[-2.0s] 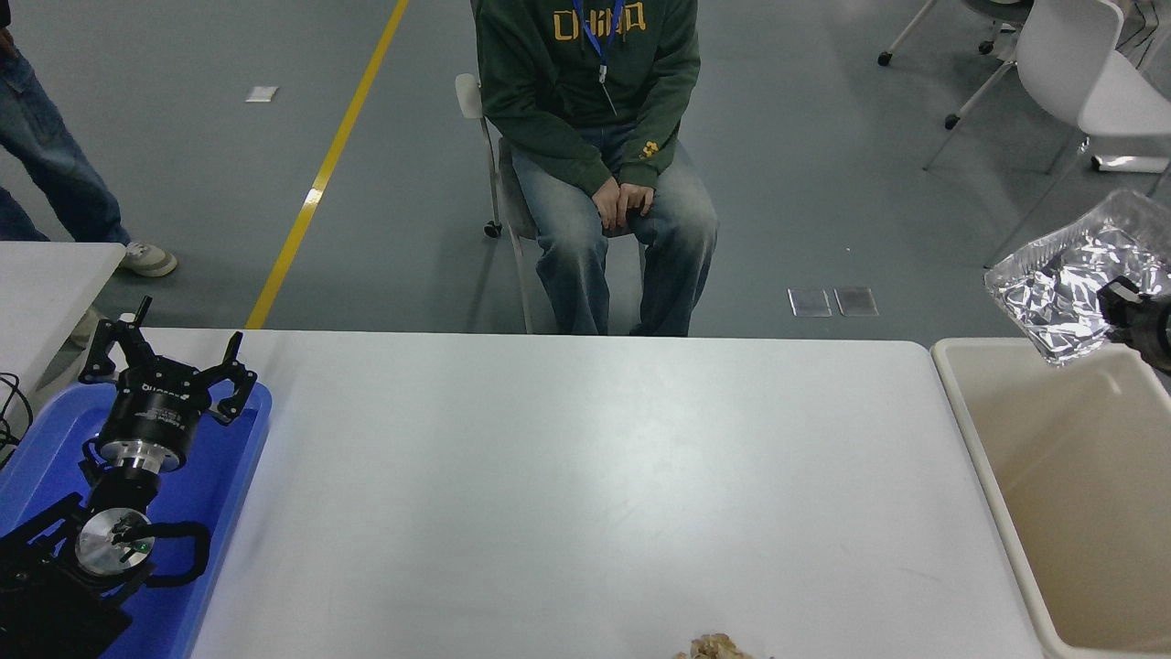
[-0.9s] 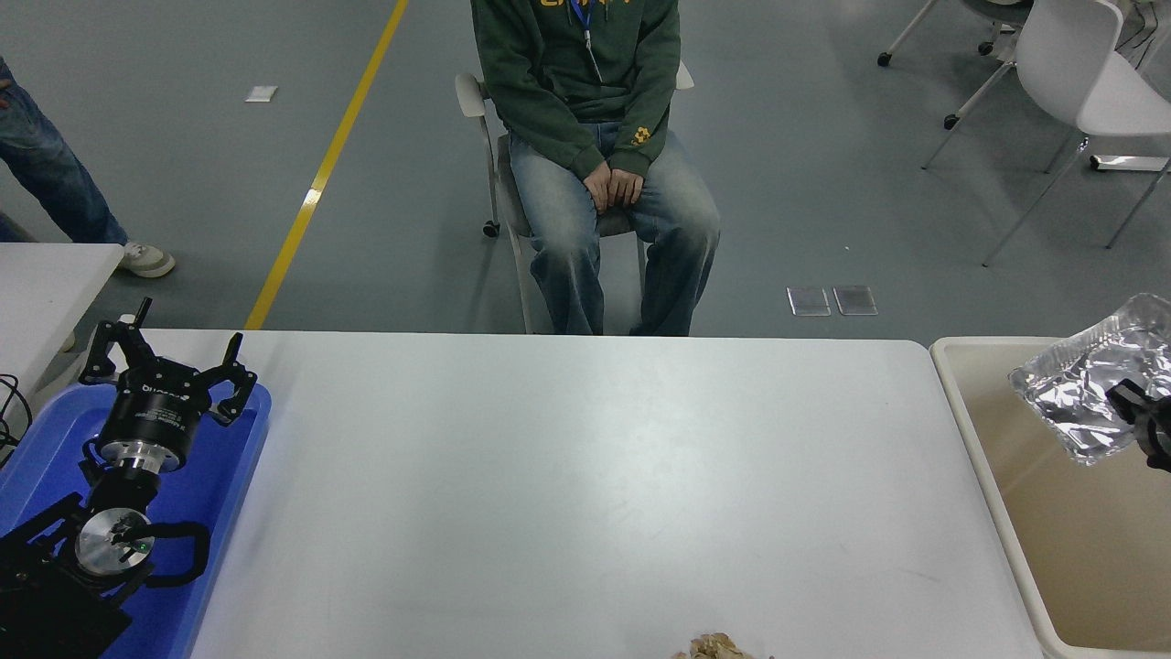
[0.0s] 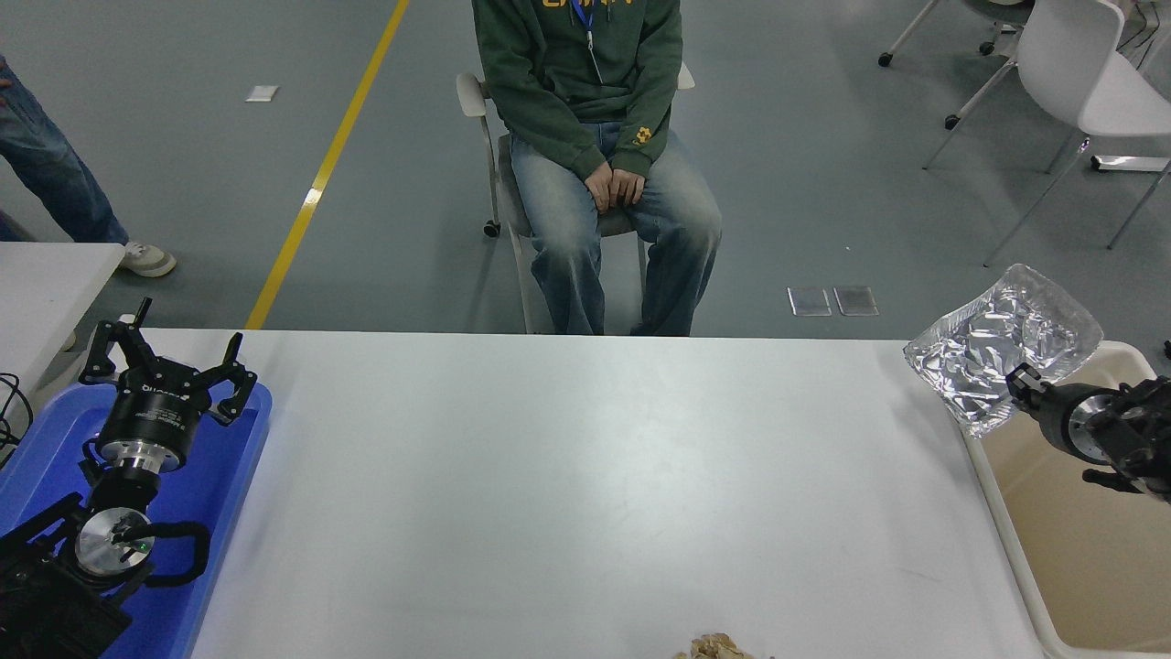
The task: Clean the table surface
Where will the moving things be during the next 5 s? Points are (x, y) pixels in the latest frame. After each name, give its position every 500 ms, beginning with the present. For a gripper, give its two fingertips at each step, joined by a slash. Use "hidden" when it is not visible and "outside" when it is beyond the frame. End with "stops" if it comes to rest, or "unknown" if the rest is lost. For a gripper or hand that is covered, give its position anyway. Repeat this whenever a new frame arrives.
aluminium foil tray: (1003, 348) (1027, 340) (1059, 337) hidden hidden hidden hidden hidden hidden hidden hidden
robot's right gripper: (1018, 389)/(1018, 389) (1038, 382)/(1038, 382) (1062, 376)/(1077, 391) (1059, 355)/(1112, 408) (1062, 350)/(1114, 405) (1041, 322)/(1085, 378) (983, 255)/(1013, 315) (884, 239)/(917, 290) (806, 265)/(844, 307) (778, 198)/(794, 258) (817, 133)/(783, 211)

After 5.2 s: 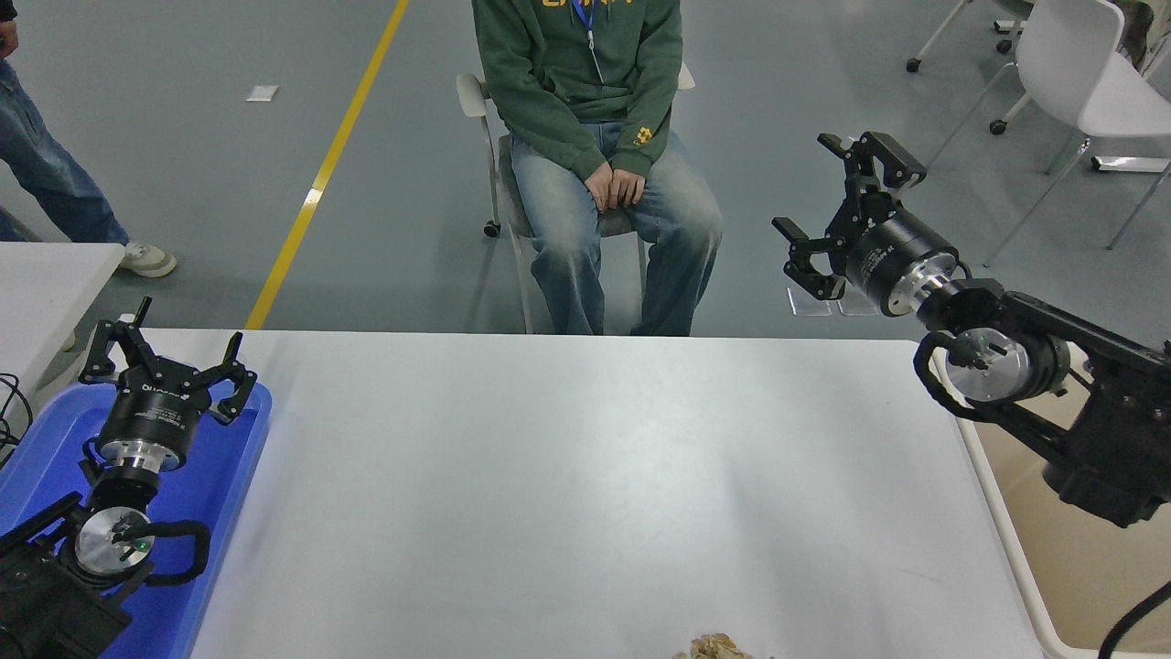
robot's right gripper: (829, 129)/(781, 204) (843, 168)/(776, 224) (866, 213)/(798, 261) (873, 220)/(808, 269) (877, 215)/(812, 265) (879, 230)/(812, 276) (878, 236)/(813, 285) (866, 220)/(826, 287) (841, 278)/(840, 337) (816, 387)/(841, 422) (795, 511)/(833, 518)

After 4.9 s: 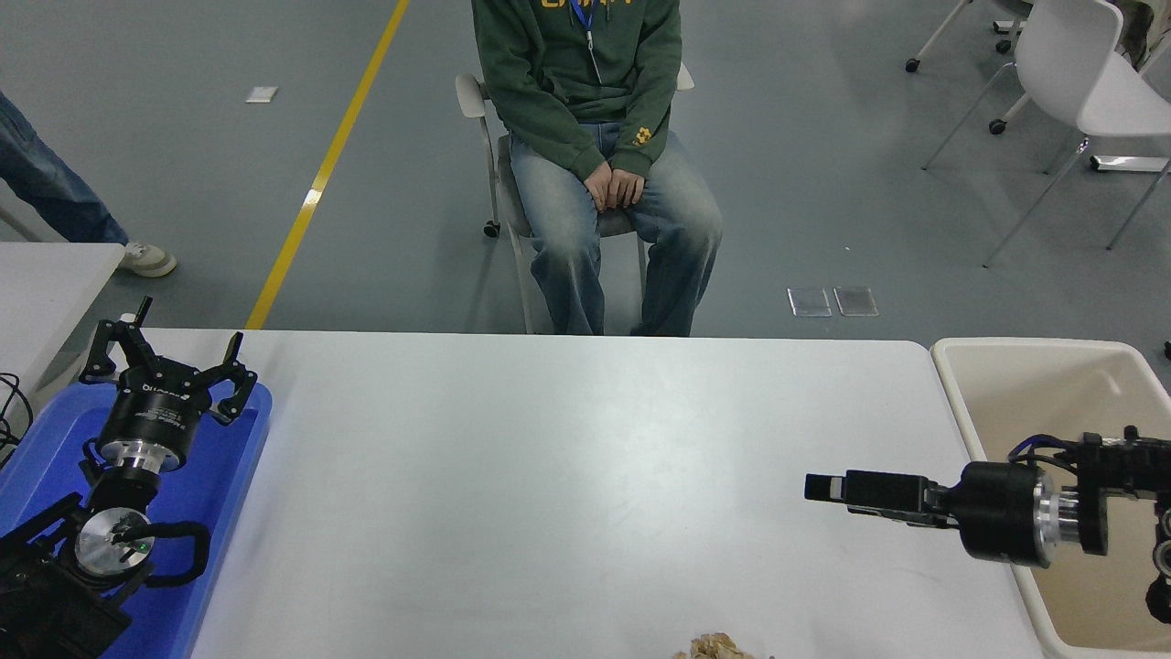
crumpled brown paper: (721, 657) (721, 657) (721, 657) (721, 657) (721, 657) (719, 657) (715, 657) (722, 639) (743, 526) (780, 396) (815, 332)
robot's right gripper: (799, 486)/(835, 499) (783, 583)/(825, 576) (776, 631)/(825, 619) outside outside outside outside (724, 649)/(724, 649) (744, 513)/(744, 513) (786, 367)/(786, 367) (812, 322)/(812, 322)

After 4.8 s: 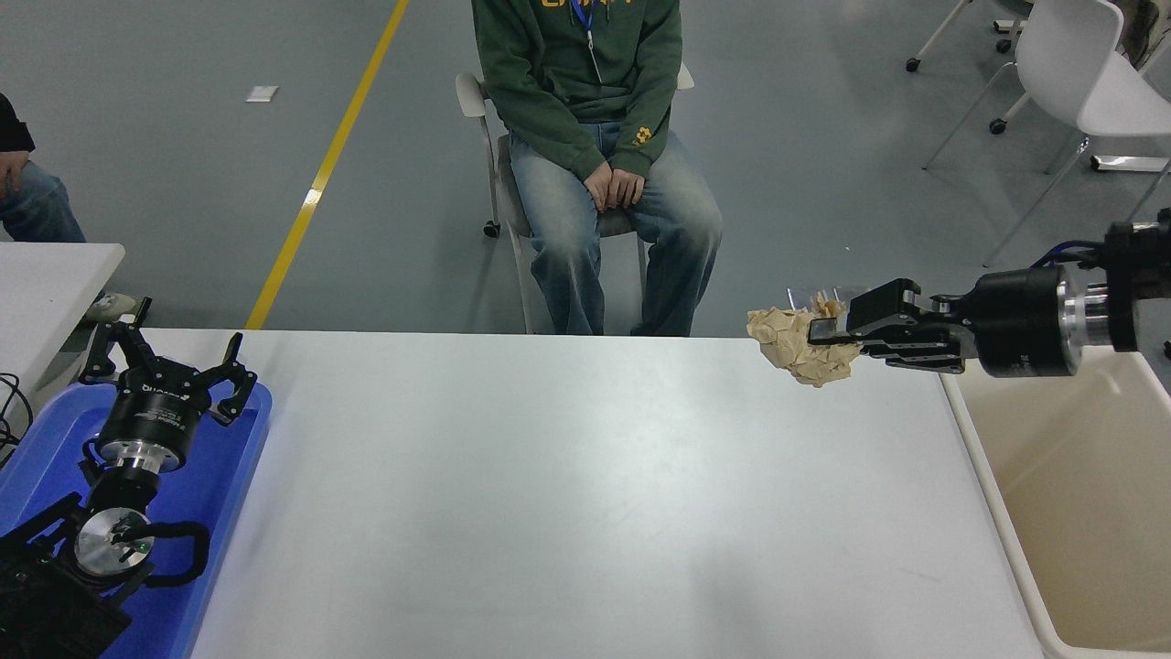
crumpled brown paper: (803, 342) (832, 318) (870, 295) (945, 291) (1019, 327) (1060, 334) (1058, 342) (1064, 352) (1063, 363) hidden hidden
robot's right gripper: (807, 330)/(807, 330) (819, 315)/(819, 315) (881, 275)/(881, 275) (951, 280)/(951, 280) (1027, 322)/(1027, 322) (1074, 326)/(1074, 326) (1058, 337)/(1058, 337) (1077, 348)/(1077, 348) (1063, 330)/(1093, 382) (1060, 332)/(1093, 393) (1044, 320)/(1070, 382)

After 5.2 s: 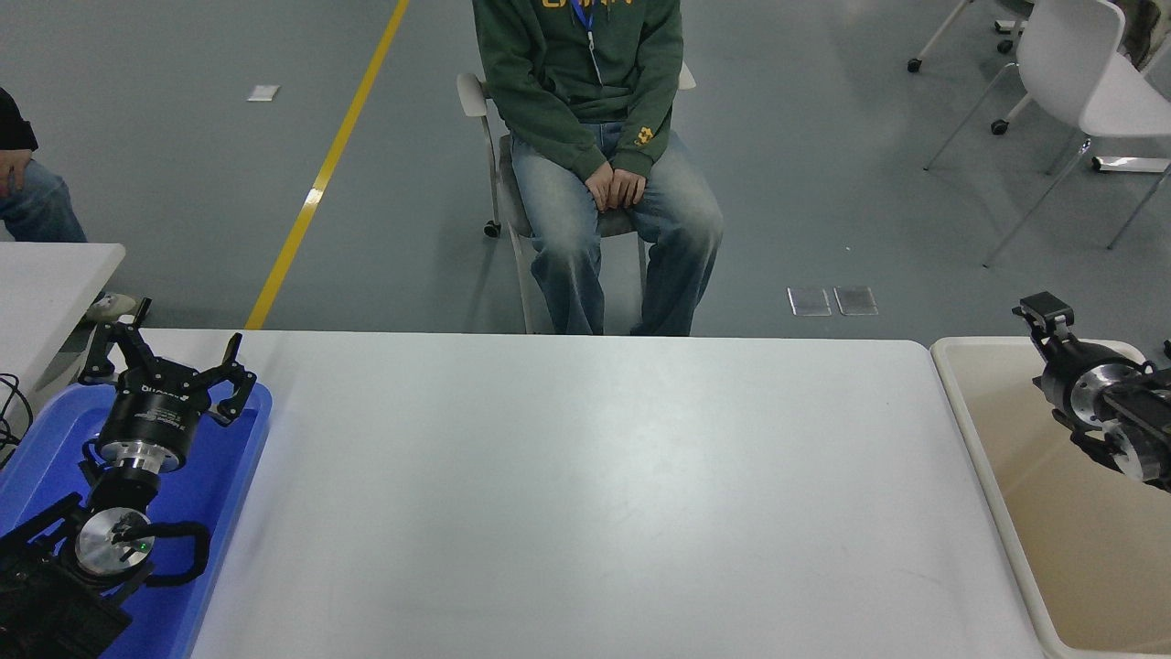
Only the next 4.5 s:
robot's right gripper: (1021, 303)/(1039, 366) (948, 236)/(942, 303) (847, 228)/(815, 295) (775, 253)/(721, 307) (779, 273)/(715, 317) (783, 280)/(719, 323) (812, 250)/(748, 297) (798, 233)/(755, 296) (794, 236)/(769, 301) (791, 237)/(772, 301)

